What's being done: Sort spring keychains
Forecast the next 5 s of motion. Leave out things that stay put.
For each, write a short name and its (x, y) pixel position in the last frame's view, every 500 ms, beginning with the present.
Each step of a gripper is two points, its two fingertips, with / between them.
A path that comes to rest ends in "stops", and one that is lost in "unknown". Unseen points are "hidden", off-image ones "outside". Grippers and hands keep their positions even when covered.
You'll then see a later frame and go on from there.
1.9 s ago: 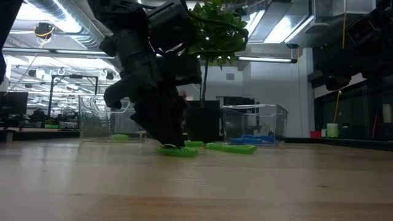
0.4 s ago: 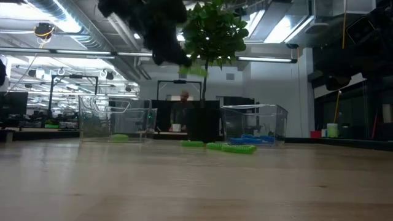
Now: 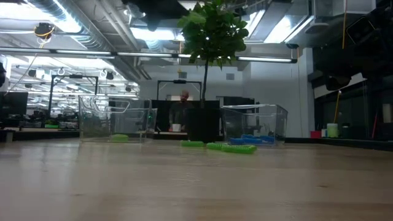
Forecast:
green spring keychain: (193, 20) (184, 30) (160, 62) (135, 60) (122, 83) (117, 121) (117, 137) stops
robot's left gripper: (188, 15)/(188, 15) (177, 27)/(177, 27) (153, 57)/(153, 57) (126, 57)/(126, 57) (122, 61)/(123, 61) (119, 61)/(123, 61) (125, 61)/(129, 59) (150, 59)/(154, 55) (176, 74)/(180, 69) (195, 87)/(197, 83) (197, 100)/(197, 99)

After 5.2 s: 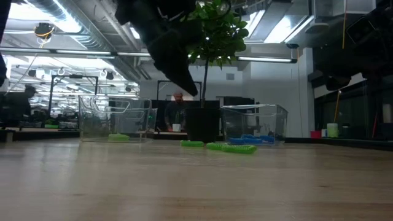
green spring keychain: (192, 144) (192, 144) (192, 144) (192, 144) (189, 143) (191, 117) (190, 68) (176, 50) (158, 55) (139, 61) (131, 66)
robot's left gripper: (197, 94)/(196, 93) (203, 110)/(203, 110) (200, 131)/(199, 133) (192, 147)/(191, 149) (191, 147)/(191, 147) (198, 117)/(198, 117) (197, 59)/(197, 59) (183, 31)/(183, 31) (159, 51)/(160, 51) (139, 61)/(139, 61) (135, 64)/(135, 64)

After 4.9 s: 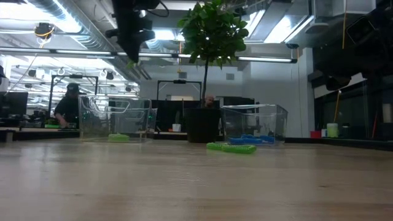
green spring keychain: (131, 64) (131, 72) (131, 90) (125, 117) (123, 134) stops
robot's left gripper: (135, 63)/(135, 63) (137, 70)/(138, 71) (137, 90)/(137, 90) (123, 99)/(124, 99) (122, 98)/(125, 100) (121, 88)/(124, 88) (128, 71)/(129, 69) (165, 48)/(162, 46) (211, 64)/(210, 63) (216, 129)/(213, 131) (227, 127)/(225, 128)

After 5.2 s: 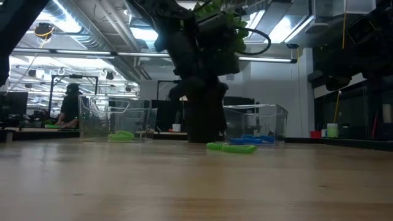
green spring keychain: (219, 147) (215, 147) (212, 139) (208, 111) (202, 66) (195, 21) (167, 31) (138, 40) (110, 49) (119, 52) (127, 66)
robot's left gripper: (226, 129)/(224, 130) (219, 152)/(217, 154) (214, 147)/(214, 147) (220, 99)/(220, 99) (210, 36)/(210, 36) (198, 13)/(198, 13) (176, 36)/(176, 36) (141, 47)/(142, 48) (114, 48)/(115, 49) (127, 49)/(127, 50) (133, 71)/(134, 71)

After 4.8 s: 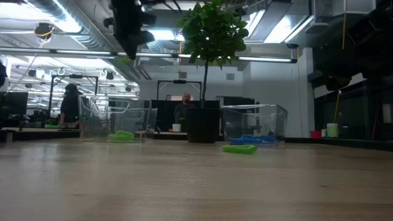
green spring keychain: (125, 60) (131, 77) (130, 75) (124, 76) (124, 83) (124, 90) (124, 114) (129, 136) stops
robot's left gripper: (132, 60)/(132, 60) (139, 77)/(140, 78) (141, 77)/(142, 77) (122, 76)/(123, 77) (126, 85)/(126, 86) (130, 88)/(131, 88) (128, 90)/(132, 89) (127, 90)/(134, 89) (155, 73)/(159, 69) (167, 56)/(168, 49) (178, 57)/(177, 51)

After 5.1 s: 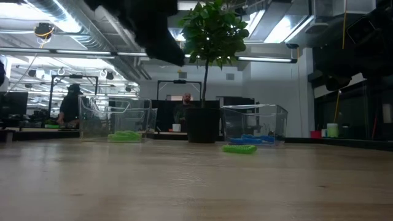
green spring keychain: (239, 149) (239, 149) (239, 149) (247, 149) (256, 149) (260, 149) stops
robot's left gripper: (184, 63)/(183, 58) (221, 84)/(221, 83) (229, 131)/(229, 134) (235, 147)/(236, 152) (236, 157)/(236, 158) (235, 158)/(235, 158) (236, 153)/(236, 156) (266, 113)/(269, 112) (266, 118)/(271, 118) (259, 147)/(264, 152) (256, 154)/(259, 156)

